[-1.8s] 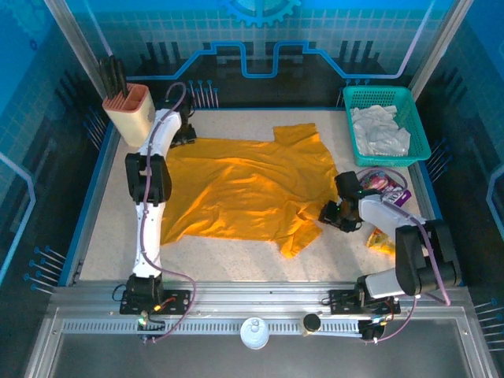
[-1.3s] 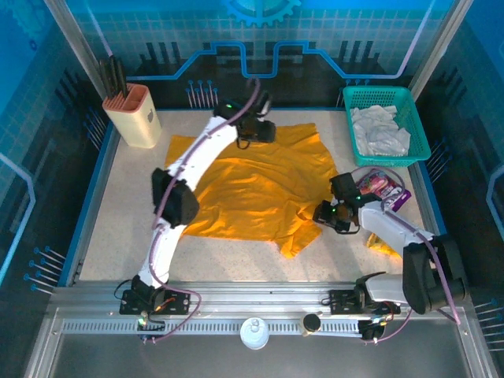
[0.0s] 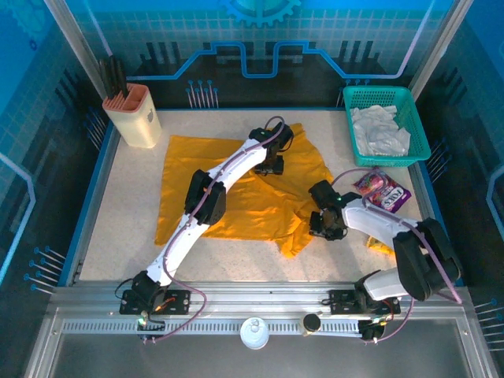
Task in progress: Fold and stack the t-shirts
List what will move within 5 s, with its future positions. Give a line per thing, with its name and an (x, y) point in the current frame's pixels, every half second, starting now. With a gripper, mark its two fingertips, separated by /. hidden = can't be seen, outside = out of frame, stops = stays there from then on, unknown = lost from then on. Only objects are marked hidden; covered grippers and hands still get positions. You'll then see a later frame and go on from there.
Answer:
orange t-shirt: (247, 189) (247, 189) (247, 189) (247, 192) (250, 200) (250, 201) (250, 201) (252, 200) (257, 192) (260, 189) (260, 190)
robot's left gripper: (262, 173)/(273, 173) (262, 173)/(273, 173) (261, 173)/(272, 173) (259, 173)/(270, 174) (257, 173)/(269, 173) (258, 164)/(281, 166) (215, 158)/(237, 156) (200, 176)/(215, 173) (200, 169)/(215, 167) (202, 162)/(218, 161) (197, 171)/(216, 169)
robot's right gripper: (315, 232)/(322, 234) (310, 228)/(321, 231) (311, 226)/(312, 226) (333, 254)/(333, 255) (324, 266)/(338, 272) (322, 207)/(325, 208) (310, 175)/(311, 175) (312, 169)/(313, 169) (325, 154)/(325, 154) (331, 154)/(331, 154) (335, 169)/(336, 169)

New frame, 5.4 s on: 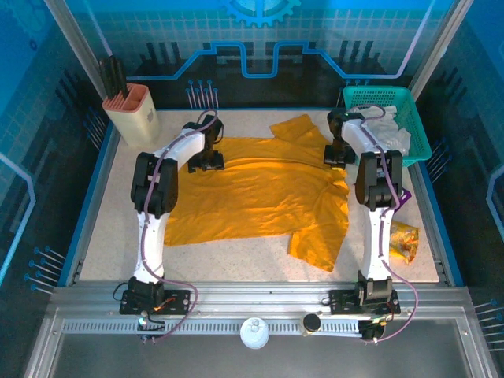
robot's left gripper: (197, 171)/(215, 170) (189, 157)/(209, 154) (192, 196)/(204, 195) (191, 215)/(201, 214) (187, 200)/(198, 198) (188, 157)/(204, 154) (195, 164)/(209, 162) (192, 186)/(207, 184) (177, 140)/(191, 138) (177, 154)/(190, 155) (180, 151)/(192, 153)
robot's right gripper: (336, 170)/(337, 170) (340, 168)/(341, 168) (321, 203)/(323, 202) (323, 221)/(324, 221) (324, 207)/(325, 207) (309, 162)/(310, 162) (304, 164)/(305, 164) (314, 188)/(315, 188) (320, 176)/(321, 176) (326, 183)/(327, 183) (328, 191)/(329, 191)

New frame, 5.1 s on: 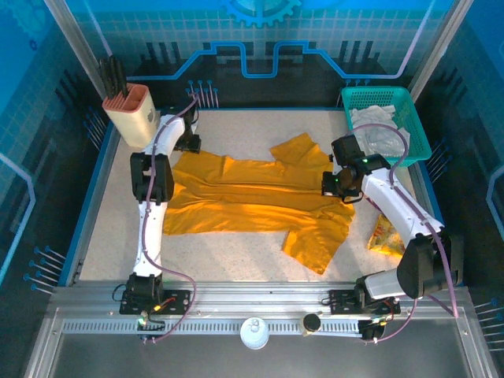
orange t-shirt: (265, 198) (265, 198) (265, 198) (265, 199) (265, 199) (265, 199) (265, 199) (265, 197) (271, 173) (280, 167) (277, 201)
robot's left gripper: (181, 151)/(193, 153) (193, 153)/(193, 153) (194, 157)/(195, 157) (197, 157)/(198, 157) (195, 154)/(195, 154) (197, 155)/(197, 155) (197, 155)/(198, 155) (200, 160)/(200, 160) (182, 114)/(182, 114) (108, 132)/(109, 132) (60, 157)/(61, 157)
robot's right gripper: (328, 191)/(329, 191) (316, 167)/(326, 167) (304, 143)/(320, 141) (312, 152)/(315, 152) (316, 153)/(327, 153) (314, 150)/(327, 149) (317, 149)/(327, 149) (318, 148)/(319, 148) (344, 97)/(344, 97) (442, 114)/(443, 114) (491, 137)/(492, 137)

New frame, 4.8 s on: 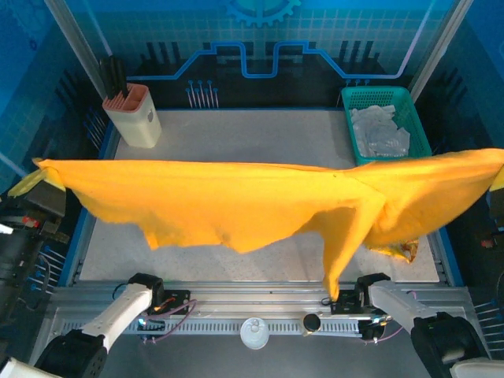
orange t-shirt: (280, 203) (274, 198) (269, 197) (258, 184) (254, 180) (253, 180) (253, 188) (254, 193) stops
robot's left gripper: (53, 166)/(54, 166) (117, 109)/(118, 109) (193, 116)/(193, 116) (182, 120)/(182, 120) (174, 121)/(174, 121) (173, 128)/(174, 128) (170, 138)/(171, 138) (169, 151)/(169, 151) (151, 160)/(167, 157) (134, 153)/(160, 144) (133, 159)/(159, 149)
robot's right gripper: outside (410, 81)/(411, 81) (322, 101)/(322, 101) (314, 112)/(315, 112) (312, 112)/(313, 112) (312, 114)/(313, 114) (318, 139)/(319, 139) (320, 161)/(321, 161) (313, 197)/(321, 198) (303, 173)/(312, 173) (291, 169)/(298, 169)

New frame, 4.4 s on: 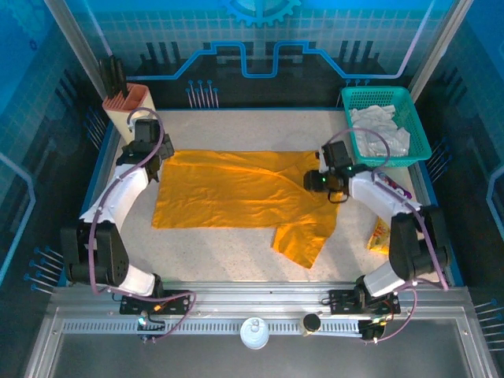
robot's left gripper: (135, 151)/(161, 143) (133, 158)/(158, 148) (134, 159)/(160, 149) (136, 162)/(161, 151) (138, 164)/(163, 153) (139, 166)/(164, 155) (144, 187)/(166, 175) (148, 213)/(165, 201) (151, 228)/(163, 217) (148, 234)/(157, 223) (151, 225)/(152, 225)
robot's right gripper: (307, 183)/(319, 184) (291, 168)/(298, 168) (293, 170)/(293, 170) (284, 178)/(284, 178) (275, 192)/(280, 192) (284, 181)/(288, 181) (292, 194)/(293, 194) (295, 197)/(296, 197) (309, 196)/(310, 196) (316, 202)/(317, 202) (318, 204)/(319, 204)

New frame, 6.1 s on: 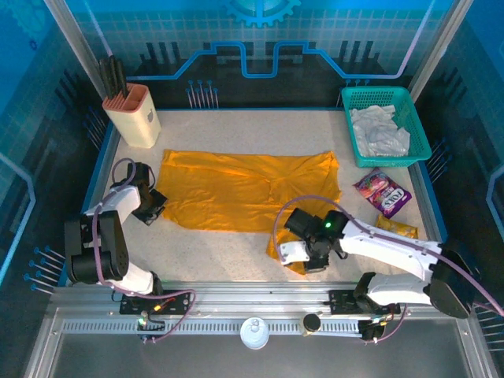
orange t-shirt: (254, 198) (254, 198) (254, 198) (254, 197) (252, 194) (249, 187) (247, 182) stops
robot's left gripper: (159, 212)/(160, 212) (160, 210)/(161, 210) (161, 211)/(161, 211) (160, 212)/(160, 212) (156, 211)/(156, 211) (150, 195)/(150, 195) (152, 185)/(152, 185) (154, 187)/(158, 183) (151, 192)/(166, 178) (146, 189)/(165, 171) (146, 183)/(168, 164)
robot's right gripper: (309, 266)/(307, 253) (305, 278)/(301, 266) (303, 274)/(300, 267) (303, 259)/(303, 258) (305, 221)/(305, 220) (314, 186)/(315, 185) (308, 166)/(308, 165) (299, 161)/(299, 160) (298, 156)/(298, 156) (294, 160)/(301, 158) (288, 181)/(296, 184)

